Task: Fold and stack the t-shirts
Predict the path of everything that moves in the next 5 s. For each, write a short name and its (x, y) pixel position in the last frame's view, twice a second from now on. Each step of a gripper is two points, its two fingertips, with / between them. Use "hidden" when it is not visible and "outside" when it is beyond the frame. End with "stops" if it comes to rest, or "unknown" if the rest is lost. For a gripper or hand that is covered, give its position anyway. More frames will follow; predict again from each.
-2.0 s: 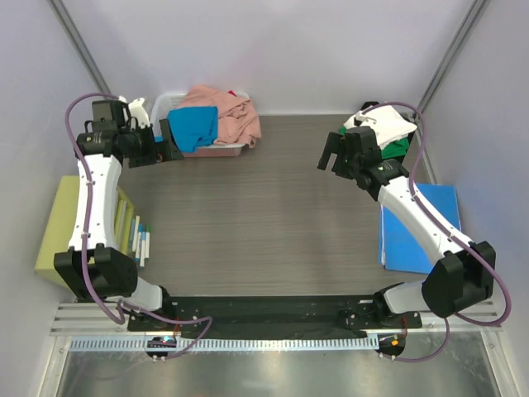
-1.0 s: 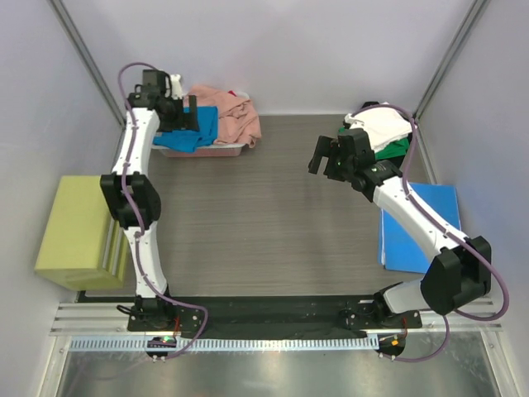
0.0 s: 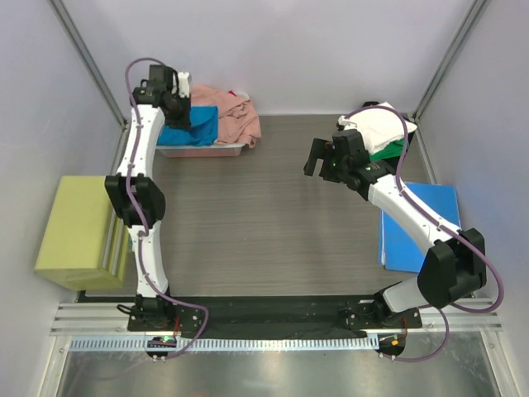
blue t-shirt: (189, 127) (219, 162) (260, 208) (268, 214) (247, 219) (228, 222) (227, 222) (226, 222) (226, 221) (230, 216) (245, 200)
robot's left gripper: (191, 128)/(191, 128) (205, 119)/(205, 119) (272, 167)/(272, 167) (292, 166)/(292, 166) (207, 179)/(207, 179) (201, 182)/(201, 182) (191, 178)/(191, 178) (186, 177)/(186, 177) (186, 177)/(186, 177) (184, 165)/(184, 165) (170, 176)/(170, 176)
robot's right gripper: (306, 168)/(333, 174) (311, 162)/(338, 169) (319, 154)/(347, 162) (329, 154)/(358, 164) (318, 167)/(346, 175) (292, 201)/(316, 204) (265, 246)/(286, 240) (266, 248)/(284, 243) (271, 246)/(274, 245) (272, 224)/(273, 224) (315, 178)/(315, 178)

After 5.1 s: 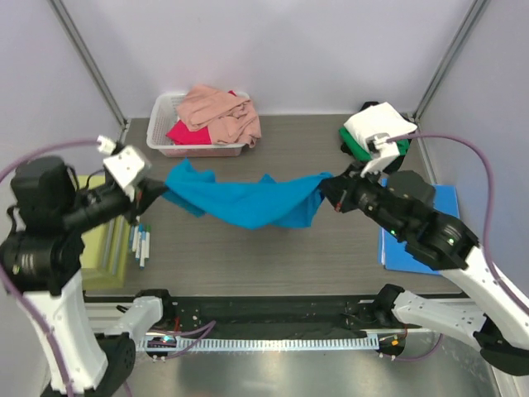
blue t-shirt: (247, 198) (270, 237) (265, 227) (278, 218) stops
robot's left gripper: (169, 182)/(169, 182) (184, 211)/(184, 211) (202, 185)/(203, 185) (211, 173)/(226, 191) (203, 223)/(217, 238) (218, 225)/(230, 238) (221, 230)/(231, 241) (226, 238)/(234, 247) (228, 243)/(230, 245) (227, 242)/(227, 242) (222, 233)/(222, 233)
robot's right gripper: (318, 180)/(319, 180) (343, 187)/(343, 187) (331, 195)/(331, 195) (318, 155)/(338, 162) (315, 179)/(339, 187) (310, 200)/(331, 207) (309, 203)/(328, 210) (309, 207)/(327, 214) (307, 212)/(324, 218) (309, 219)/(319, 222) (308, 218)/(317, 220)

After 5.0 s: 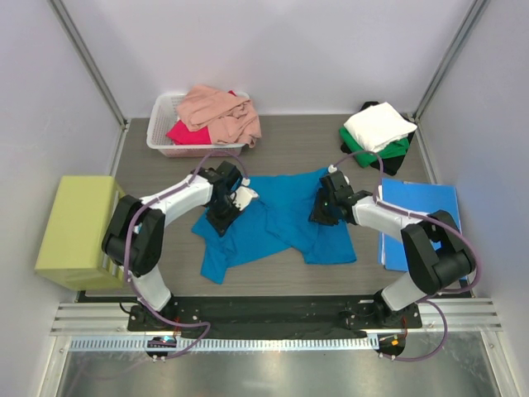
blue t-shirt: (277, 218) (276, 218) (275, 218) (269, 213) (276, 199) (312, 192) (273, 231) (275, 218) (275, 192) (276, 203) (277, 205)
robot's left gripper: (223, 235)/(223, 235) (221, 226)/(221, 226) (216, 225)/(216, 225) (182, 174)/(182, 174) (131, 124)/(131, 124) (58, 138)/(59, 138) (109, 140)/(110, 141) (171, 151)/(172, 151) (168, 149)/(169, 149) (171, 162)/(171, 162) (173, 164)/(180, 169)
robot's right gripper: (309, 219)/(316, 221) (312, 214)/(316, 215) (316, 211)/(316, 211) (323, 174)/(323, 174) (367, 124)/(368, 124) (464, 145)/(464, 145) (427, 129)/(427, 129) (358, 153)/(358, 153) (350, 127)/(350, 127) (350, 153)/(350, 153) (338, 161)/(358, 178)

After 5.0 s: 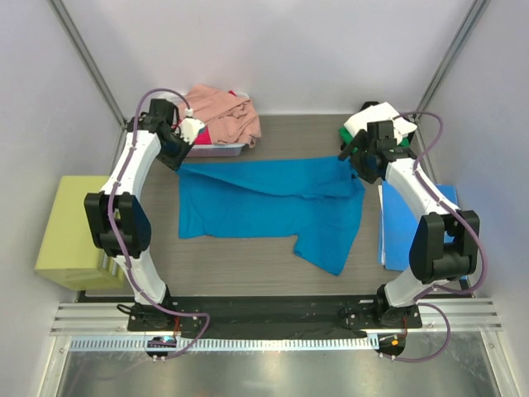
robot's left gripper: (175, 167)/(178, 169) (170, 156)/(191, 172) (193, 169)/(215, 178) (197, 194)/(217, 204) (193, 205)/(210, 218) (188, 215)/(204, 229) (181, 226)/(197, 240) (178, 239)/(195, 253) (179, 237)/(195, 250) (184, 231)/(197, 240) (184, 231)/(197, 240)
robot's right gripper: (341, 159)/(359, 174) (333, 134)/(351, 151) (313, 159)/(326, 174) (308, 176)/(323, 189) (311, 183)/(327, 196) (314, 159)/(331, 174) (308, 194)/(330, 205) (328, 246)/(353, 257) (334, 261)/(354, 269) (332, 268)/(348, 274) (339, 271)/(341, 272)

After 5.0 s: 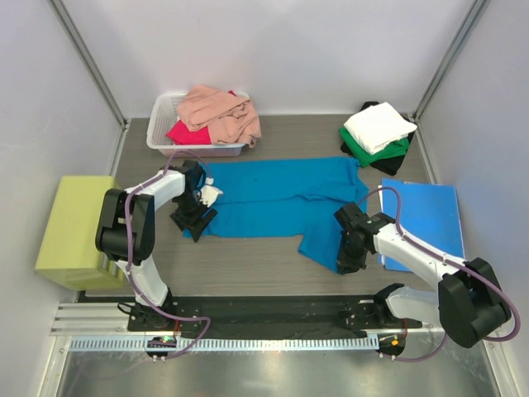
robot's left gripper: (184, 231)/(197, 240) (186, 231)/(195, 238) (190, 224)/(190, 225) (183, 226)/(183, 226) (175, 234)/(175, 234) (175, 225)/(175, 225) (172, 219)/(172, 219) (171, 212)/(171, 212) (175, 192)/(175, 192) (181, 199)/(181, 199) (183, 203)/(183, 203)
robot's right gripper: (339, 271)/(341, 272) (342, 264)/(342, 265) (343, 252)/(343, 252) (350, 253)/(350, 253) (354, 254)/(354, 254) (351, 221)/(351, 221) (358, 190)/(358, 190) (358, 179)/(358, 179) (359, 178)/(359, 178) (354, 170)/(354, 170) (350, 168)/(350, 168)

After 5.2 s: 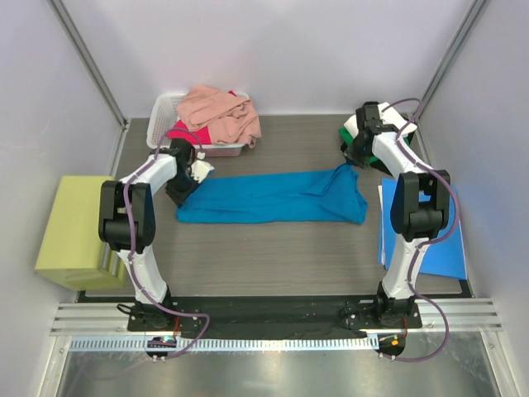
blue t-shirt: (274, 197) (274, 198) (274, 198) (274, 198) (267, 198) (261, 193) (262, 193) (267, 196) stops
robot's left gripper: (180, 206)/(180, 206) (163, 187)/(183, 204) (191, 176)/(212, 190) (199, 200)/(218, 214) (192, 209)/(210, 224) (191, 212)/(209, 227) (210, 221)/(225, 238) (232, 235)/(242, 255) (235, 243)/(244, 261) (252, 206)/(258, 229) (186, 184)/(206, 195)
robot's right gripper: (350, 163)/(351, 163) (343, 150)/(365, 166) (316, 178)/(336, 194) (316, 194)/(337, 211) (314, 193)/(335, 208) (307, 173)/(328, 187) (305, 167)/(326, 180) (303, 163)/(324, 176) (300, 151)/(320, 163) (308, 136)/(331, 149) (259, 189)/(286, 191)

